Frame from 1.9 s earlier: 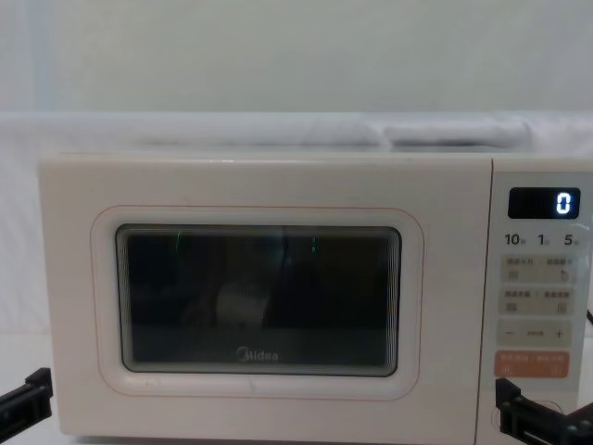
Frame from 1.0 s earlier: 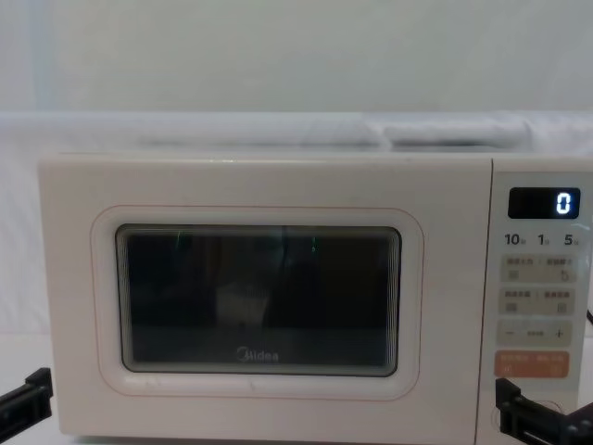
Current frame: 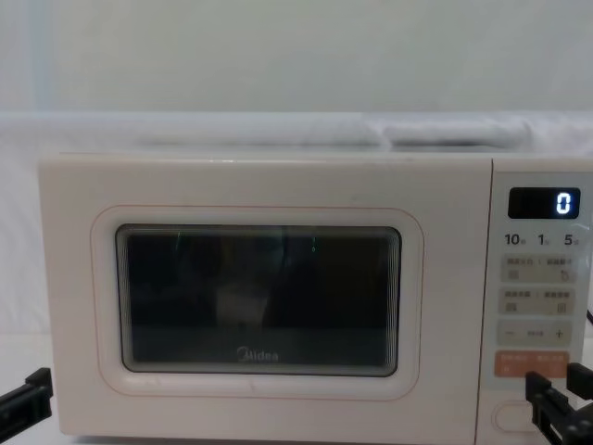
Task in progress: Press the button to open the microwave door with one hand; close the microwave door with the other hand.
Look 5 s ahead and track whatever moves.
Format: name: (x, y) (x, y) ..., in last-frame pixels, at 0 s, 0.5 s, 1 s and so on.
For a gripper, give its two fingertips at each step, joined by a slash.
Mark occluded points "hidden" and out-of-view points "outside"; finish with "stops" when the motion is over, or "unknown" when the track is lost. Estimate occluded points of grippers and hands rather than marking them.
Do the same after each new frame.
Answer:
cream microwave door with window: (266, 299) (266, 299) (266, 299) (266, 299) (266, 299) (266, 299) (266, 299) (264, 299) (261, 299) (257, 301) (252, 306)
right gripper: (532, 381)/(573, 373) (553, 379)/(564, 377) (552, 384)/(563, 382) (548, 406)/(559, 404) (541, 414)/(552, 412) (534, 421)/(545, 420) (530, 416)/(541, 414) (524, 416)/(534, 414) (518, 413)/(528, 411) (514, 410)/(524, 408) (510, 408)/(520, 407)

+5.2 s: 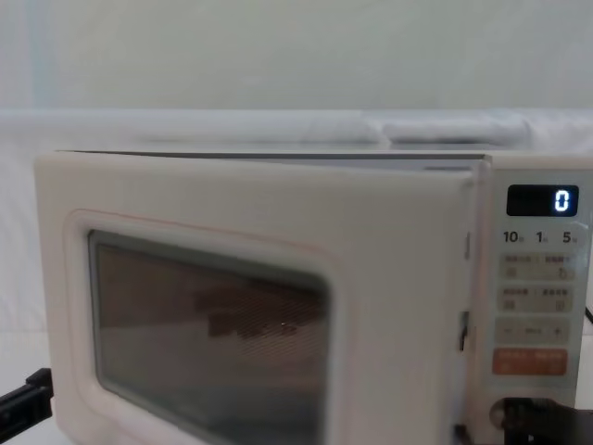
cream microwave door with window: (250, 308) (106, 310) (37, 309) stops
right gripper: (509, 408)/(519, 406) (522, 409)/(532, 407) (546, 414)/(556, 412) (577, 411)/(589, 409) (578, 409)/(591, 405) (561, 415)/(591, 406) (555, 416)/(591, 406) stops

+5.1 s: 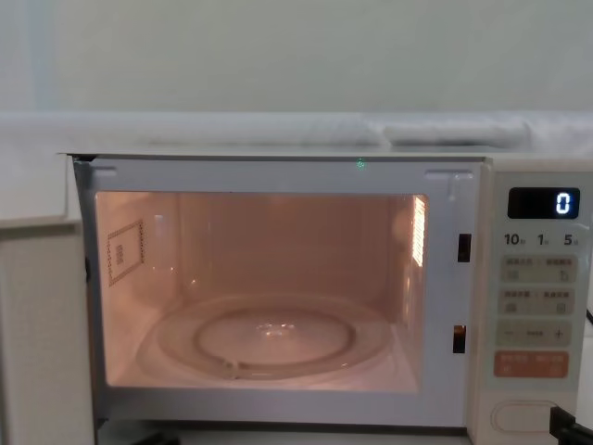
cream microwave door with window: (39, 308) (39, 308) (39, 308) (39, 308) (39, 308) (39, 308) (39, 308) (59, 309) (157, 312) (218, 311) (248, 309)
left gripper: outside outside outside outside outside outside outside outside (75, 237)/(66, 231) (159, 231)/(151, 224) (205, 221)/(195, 215)

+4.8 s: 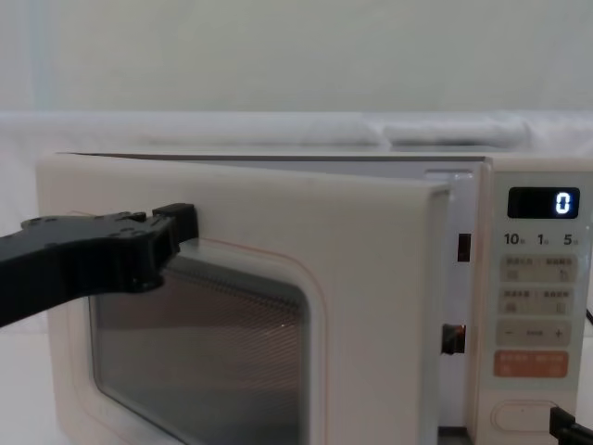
cream microwave door with window: (241, 310) (258, 307) (263, 305) (268, 304) (272, 302) (272, 301) (273, 301) (273, 300) (271, 299) stops
left gripper: (193, 222)/(183, 216) (222, 220)/(212, 214) (233, 217)/(222, 212) (244, 214)/(233, 210) (252, 212)/(241, 208) (254, 209)/(242, 205) (255, 205)/(244, 202) (257, 203)/(245, 199) (253, 205)/(241, 201) (235, 215)/(223, 211) (217, 224)/(206, 220)

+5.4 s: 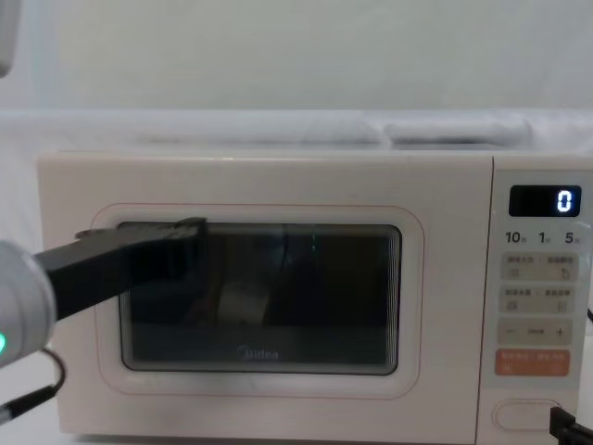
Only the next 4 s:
left gripper: (202, 232)/(192, 228) (146, 268)/(115, 263) (130, 340)/(59, 333) (121, 382)/(27, 373) (123, 378)/(28, 369) stops

